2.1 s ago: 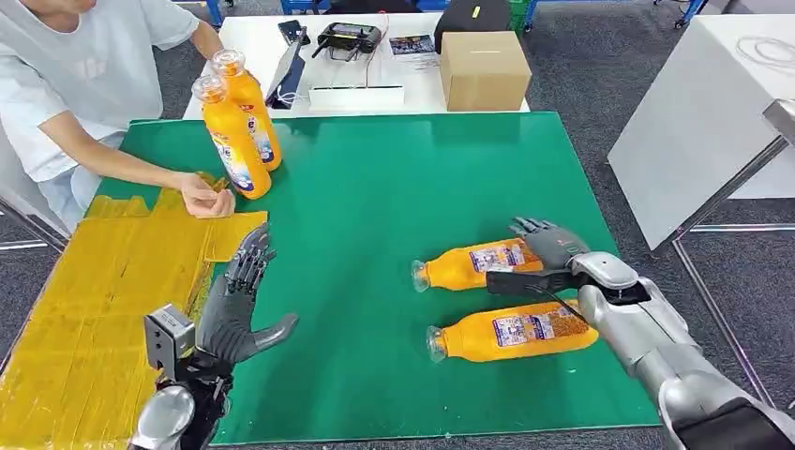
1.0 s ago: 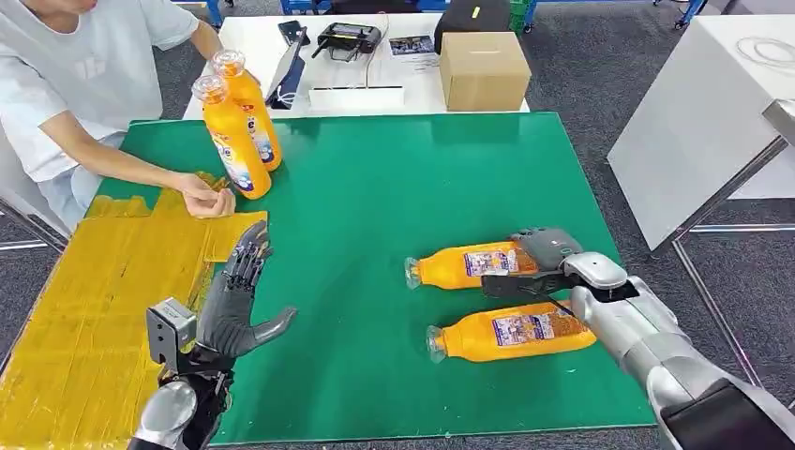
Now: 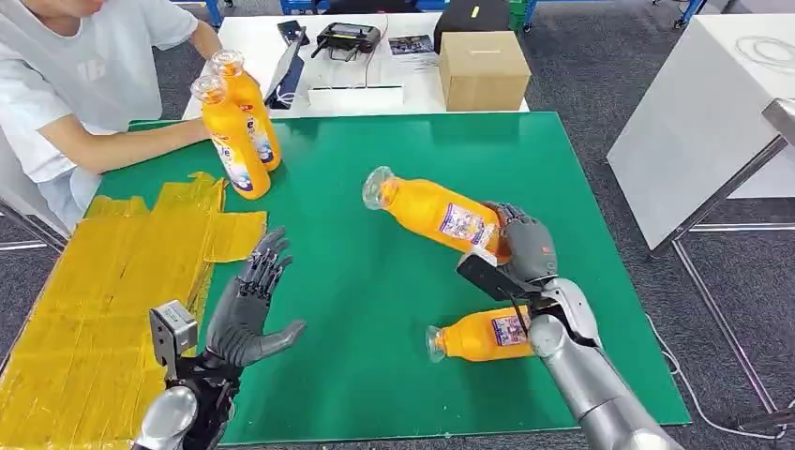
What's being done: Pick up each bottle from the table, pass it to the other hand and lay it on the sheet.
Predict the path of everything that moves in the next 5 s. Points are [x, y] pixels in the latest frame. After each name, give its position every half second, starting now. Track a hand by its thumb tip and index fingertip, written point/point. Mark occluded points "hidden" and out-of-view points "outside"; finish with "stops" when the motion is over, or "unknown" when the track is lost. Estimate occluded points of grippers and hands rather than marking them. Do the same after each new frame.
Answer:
orange detergent bottle: [441, 216] [419, 216] [376, 241] [335, 265] [324, 268] [314, 274] [294, 287] [281, 277] [241, 254] [189, 236] [174, 239]
left robot hand: [304, 324]/[284, 230] [309, 315]/[291, 220] [317, 311]/[295, 219] [325, 311]/[297, 223] [331, 315]/[293, 234] [335, 318]/[302, 239] [330, 324]/[319, 230] [319, 304]/[313, 254] [285, 273]/[264, 234] [217, 258]/[197, 202] [204, 258]/[189, 202]
right robot hand: [482, 254]/[486, 205] [415, 279]/[445, 230] [373, 310]/[403, 255] [344, 335]/[367, 275] [338, 338]/[359, 277] [333, 343]/[351, 282] [319, 354]/[337, 291] [320, 352]/[335, 284] [330, 346]/[343, 248] [362, 330]/[397, 216] [379, 316]/[431, 198]

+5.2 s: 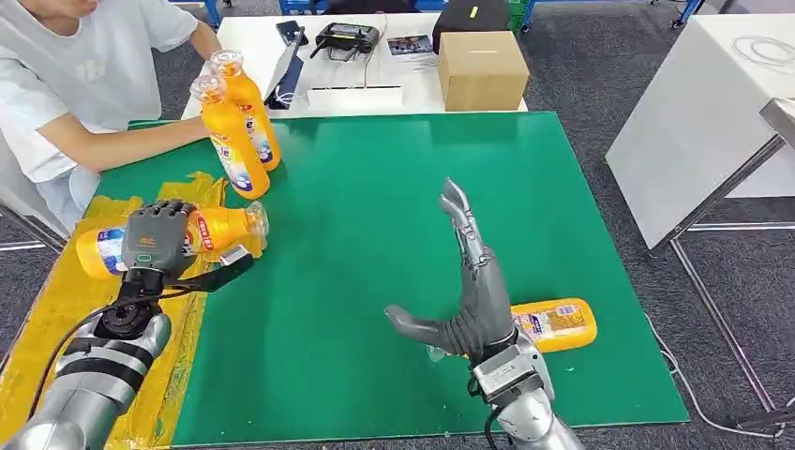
orange detergent bottle: [168, 240] [174, 269] [181, 265] [186, 269] stops
left robot hand: [199, 257]/[186, 203] [202, 280]/[193, 236] [209, 280]/[196, 237] [221, 284]/[212, 228] [232, 288]/[221, 221] [236, 288]/[223, 213] [252, 304]/[235, 219] [273, 323]/[250, 229] [293, 343]/[264, 239] stops
right robot hand: [386, 311]/[445, 190] [389, 300]/[451, 180] [383, 296]/[440, 175] [378, 300]/[429, 179] [376, 305]/[424, 186] [379, 311]/[426, 198] [420, 321]/[456, 220] [471, 333]/[492, 245] [522, 344]/[529, 270] [526, 343]/[533, 274] [519, 339]/[529, 272]
person's hand: [217, 119]/[229, 127] [217, 119]/[229, 127] [217, 121]/[229, 128] [217, 121]/[229, 128] [217, 121]/[229, 128] [217, 120]/[229, 127] [209, 131]/[218, 144] [199, 145]/[205, 165] [188, 159]/[191, 186] [184, 185]/[175, 214] [181, 214]/[158, 243]

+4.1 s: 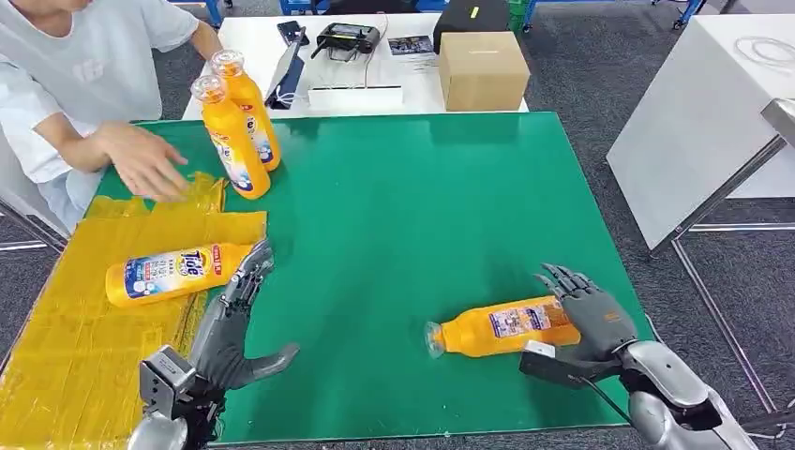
orange detergent bottle: [185, 272] [185, 271] [184, 270] [181, 269] [173, 266] [103, 142] [93, 65] [170, 84] [205, 92] [211, 91] [216, 89]
orange detergent bottle: [513, 326] [512, 322] [511, 319] [509, 313] [504, 305] [496, 306] [463, 261] [413, 263] [366, 269] [338, 277] [318, 282]
left robot hand: [297, 347]/[267, 241] [298, 344]/[268, 239] [299, 342]/[269, 236] [302, 341]/[272, 235] [307, 342]/[280, 236] [311, 342]/[284, 237] [323, 343]/[298, 241] [333, 332]/[311, 231] [341, 325]/[313, 232] [344, 323]/[315, 231] [343, 322]/[323, 223]
right robot hand: [532, 347]/[537, 275] [524, 343]/[532, 273] [517, 338]/[528, 272] [513, 334]/[524, 272] [513, 328]/[519, 275] [507, 333]/[513, 277] [471, 297]/[486, 245] [403, 310]/[436, 267] [358, 326]/[392, 280] [340, 337]/[365, 281] [330, 342]/[346, 278]
person's hand: [186, 162]/[189, 190] [183, 191]/[172, 219] [181, 220]/[154, 249] [172, 239]/[139, 270] [155, 244]/[127, 281] [130, 185]/[140, 199] [109, 67]/[130, 80] [163, 80]/[185, 90] [186, 77]/[207, 83] [185, 62]/[207, 74] [182, 45]/[207, 73]

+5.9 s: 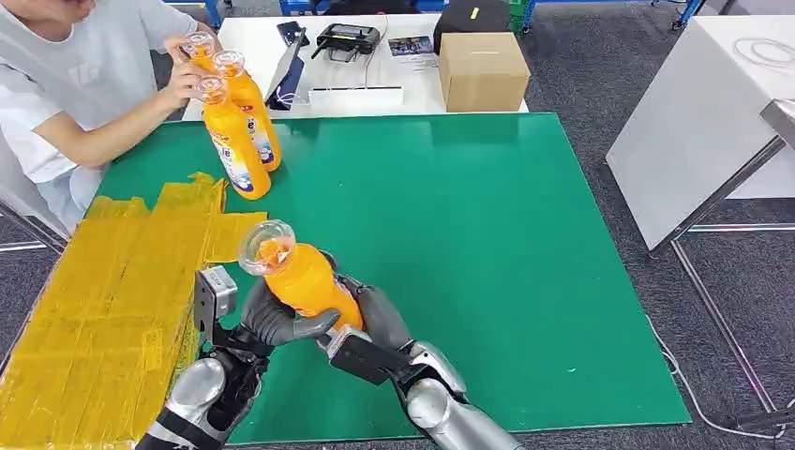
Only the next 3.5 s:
orange detergent bottle: [219, 88] [219, 88] [208, 86] [200, 85] [197, 87] [194, 90] [200, 92] [209, 98]
orange detergent bottle: [306, 280] [293, 265] [237, 236] [196, 227] [179, 249] [163, 270] [178, 262] [181, 259]
left robot hand: [337, 315]/[325, 254] [328, 287]/[298, 240] [272, 265]/[262, 213] [232, 257]/[232, 203] [215, 269]/[211, 220] [199, 281]/[189, 236] [216, 271]/[211, 218] [224, 261]/[225, 184]
right robot hand: [319, 341]/[334, 276] [311, 344]/[327, 260] [383, 298]/[446, 216] [428, 270]/[520, 188] [432, 267]/[525, 181] [436, 265]/[530, 175] [402, 283]/[475, 180] [395, 295]/[460, 189]
person's hand: [184, 41]/[209, 72] [181, 41]/[210, 75] [166, 32]/[194, 55] [157, 26]/[182, 42] [157, 25]/[173, 38] [158, 25]/[164, 34] [163, 30]/[175, 37] [170, 39]/[180, 42]

